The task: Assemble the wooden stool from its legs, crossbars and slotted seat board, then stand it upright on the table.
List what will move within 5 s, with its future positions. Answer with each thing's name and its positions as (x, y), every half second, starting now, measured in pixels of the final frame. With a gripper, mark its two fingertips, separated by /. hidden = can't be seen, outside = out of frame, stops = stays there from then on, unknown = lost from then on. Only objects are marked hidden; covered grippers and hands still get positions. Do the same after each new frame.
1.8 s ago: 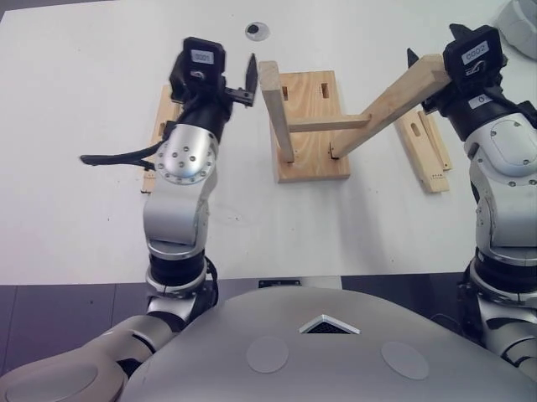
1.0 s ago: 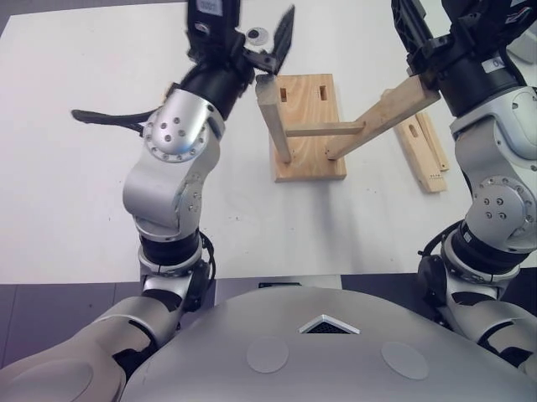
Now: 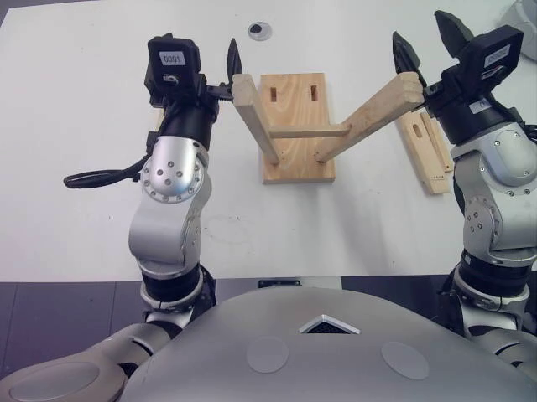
slotted wooden seat board: (296, 127) (302, 126) (302, 125) (302, 125) (301, 128) (296, 145) (297, 153) (299, 144) (302, 145) (303, 140) (305, 141)
wooden stool leg: (256, 118) (265, 116) (266, 117) (267, 118) (258, 115) (220, 103) (223, 96) (253, 49) (286, 45) (340, 40) (346, 44)
wooden stool leg: (371, 116) (380, 114) (381, 111) (382, 109) (369, 119) (315, 167) (287, 172) (231, 126) (231, 93) (255, 47) (261, 47)
short wooden crossbar: (310, 131) (318, 128) (319, 127) (320, 127) (310, 130) (269, 146) (258, 143) (250, 94) (265, 76) (298, 51) (304, 52)
left gripper: (168, 33)/(233, 38) outside outside outside (178, 96)/(233, 112) (207, 116)/(240, 147) (196, 139)/(221, 171) (207, 104)/(237, 138) (204, 115)/(230, 148) (218, 81)/(250, 110) (155, 39)/(207, 66)
right gripper: (394, 32)/(436, 11) (466, 0)/(520, 0) outside outside (374, 142)/(400, 124) (318, 184)/(329, 158) (365, 118)/(384, 95) (362, 144)/(375, 120) (368, 116)/(387, 93) (359, 140)/(373, 116) (421, 80)/(453, 61)

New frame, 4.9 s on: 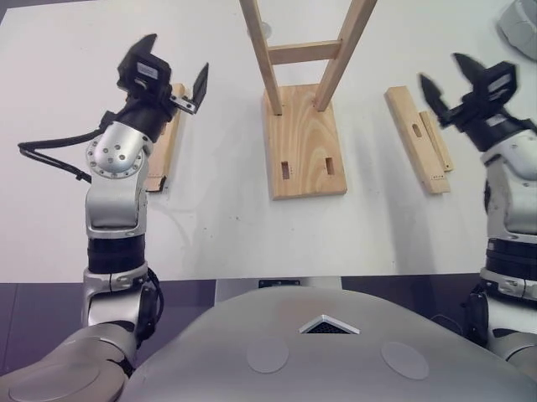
short wooden crossbar: (435, 140) (435, 139) (435, 139) (435, 138) hidden hidden hidden (119, 95) (126, 98) (130, 105) (133, 106)
left gripper: (156, 34)/(207, 63) (150, 56)/(204, 78) (143, 77)/(201, 92) (139, 90)/(199, 101) outside outside outside (112, 83)/(124, 80) (118, 84)/(129, 81) (121, 89)/(131, 87) (124, 90)/(133, 88)
right gripper: (420, 74)/(454, 54) (425, 103)/(452, 89) (429, 132)/(449, 124) (432, 150)/(448, 145) outside outside outside outside (428, 0)/(478, 0) (424, 0)/(474, 0) (418, 0)/(468, 0)

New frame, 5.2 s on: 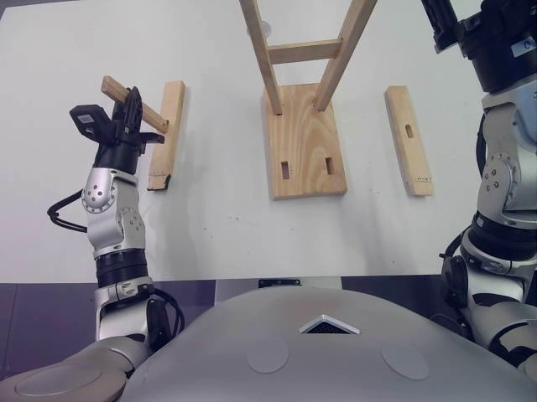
wooden leg with black-edged tenon: (167, 136) (167, 136) (168, 137) (167, 136) (164, 134) (160, 132) (162, 132) (157, 127) (113, 0) hidden (278, 0)
left gripper: (127, 89)/(135, 87) (128, 88)/(137, 86) (137, 91)/(147, 89) (143, 99)/(153, 98) (141, 108)/(154, 107) (139, 118)/(155, 116) (143, 137)/(167, 137) (141, 145)/(167, 147) (115, 0)/(169, 2) (226, 0)/(285, 0) (242, 0)/(303, 1)

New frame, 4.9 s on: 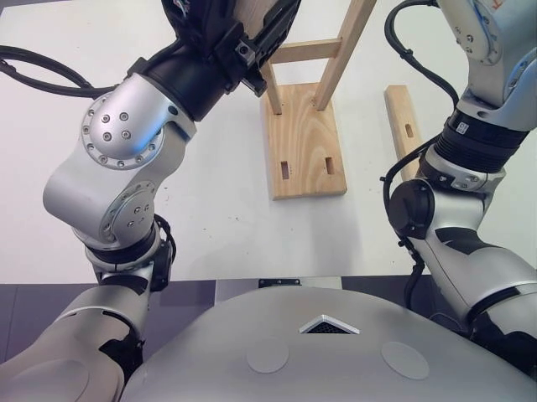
slotted wooden seat board: (305, 141) (305, 141) (305, 141) (305, 141) (303, 141) (302, 140) (306, 139) (319, 136) (326, 135) stops
wooden stool leg: (347, 44) (347, 44) (347, 44) (346, 44) (344, 44) (343, 43) (346, 42) (359, 39) (362, 37) stops
wooden stool leg: (261, 47) (261, 47) (261, 47) (260, 47) (259, 47) (259, 46) (263, 46) (278, 44) (284, 44) stops
short wooden crossbar: (305, 51) (305, 51) (305, 52) (304, 53) (303, 53) (302, 52) (306, 51) (320, 49) (325, 47) stops
wooden leg with black-edged tenon: (277, 0) (284, 0) (361, 54) (415, 101) (411, 109) (408, 101) (405, 108) (409, 106) (416, 104) (425, 102) (428, 101)
short wooden crossbar: hidden hidden hidden (355, 106) (352, 114) (348, 108) (345, 117) (347, 125) (353, 128) (362, 129) (366, 129)
left gripper: (241, 0)/(303, 0) (248, 0)/(306, 3) (214, 78)/(259, 85) (194, 135)/(232, 145) (213, 135)/(249, 148) (232, 139)/(266, 155) (234, 140)/(267, 155) (228, 131)/(264, 146) (224, 124)/(262, 139) (222, 119)/(261, 135) (216, 110)/(257, 125)
right gripper: outside outside outside (443, 56)/(463, 64) (437, 66)/(458, 74) (434, 57)/(454, 65) (427, 66)/(449, 73) (421, 70)/(448, 75) (423, 65)/(460, 70) (430, 53)/(481, 61) (429, 64)/(480, 71)

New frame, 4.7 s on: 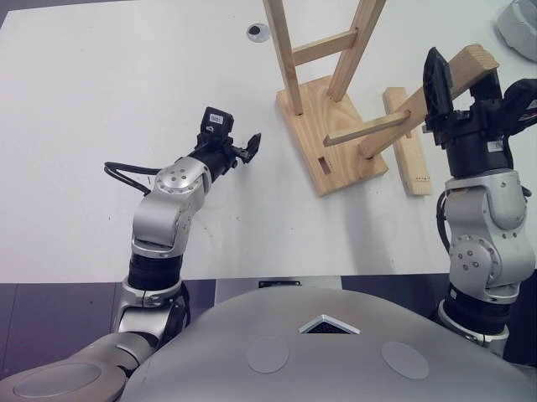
wooden stool leg: (407, 141) (412, 127) (418, 113) (423, 99) hidden hidden hidden hidden hidden hidden hidden
left gripper: (222, 117)/(260, 133) (212, 105)/(254, 119) (203, 93)/(248, 105) (193, 81)/(243, 91) outside outside outside outside outside outside outside
right gripper: (433, 48)/(489, 57) (427, 75)/(474, 80) (421, 102)/(460, 103) (415, 130)/(445, 126) outside outside outside outside outside outside outside

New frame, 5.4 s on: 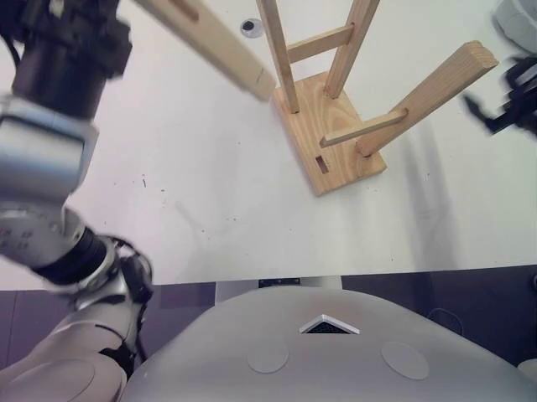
slotted wooden seat board: (328, 132) (317, 134) (315, 134) (311, 135) (304, 136) (305, 136) (309, 138) (303, 133) (293, 125) (288, 119) (288, 115)
wooden stool leg: (354, 32) (358, 36) (358, 37) (359, 39) (360, 43) (364, 43) (370, 44) (360, 41) (340, 33) (329, 27) (328, 24)
wooden stool leg: (278, 44) (276, 41) (275, 40) (275, 40) (276, 38) (280, 38) (284, 40) (276, 36) (261, 30) (252, 26) (252, 22)
short wooden crossbar: (320, 44) (318, 45) (317, 45) (317, 46) (317, 47) (321, 47) (326, 49) (317, 45) (300, 37) (290, 30) (290, 26)
wooden leg with black-edged tenon: (427, 98) (402, 111) (397, 114) (388, 118) (371, 124) (373, 124) (380, 126) (370, 121) (357, 109) (350, 99) (350, 93)
wooden stool leg: (189, 21) (200, 86) (222, 103) (233, 110) (229, 101) (238, 100) (247, 108) (244, 105) (237, 99) (234, 94) (236, 89)
short wooden crossbar: (363, 127) (335, 131) (330, 131) (321, 132) (305, 132) (306, 131) (312, 133) (304, 127) (294, 118) (288, 110) (289, 106)
left gripper: (92, 0)/(122, 0) (161, 58)/(179, 51) (191, 75)/(205, 67) (208, 83)/(222, 76) (207, 74)/(224, 67) (219, 75)/(237, 68) (228, 84)/(248, 79) (227, 83)/(248, 78) (219, 76)/(239, 72) (216, 70)/(236, 67) (220, 66)/(241, 62)
right gripper: (464, 95)/(509, 60) (372, 161)/(400, 124) (364, 169)/(387, 133) (360, 173)/(381, 140) (337, 182)/(354, 150) (337, 177)/(358, 146) (348, 172)/(371, 142) (337, 139)/(362, 115) (295, 52)/(333, 43) (270, 15)/(302, 28) (270, 53)/(269, 98)

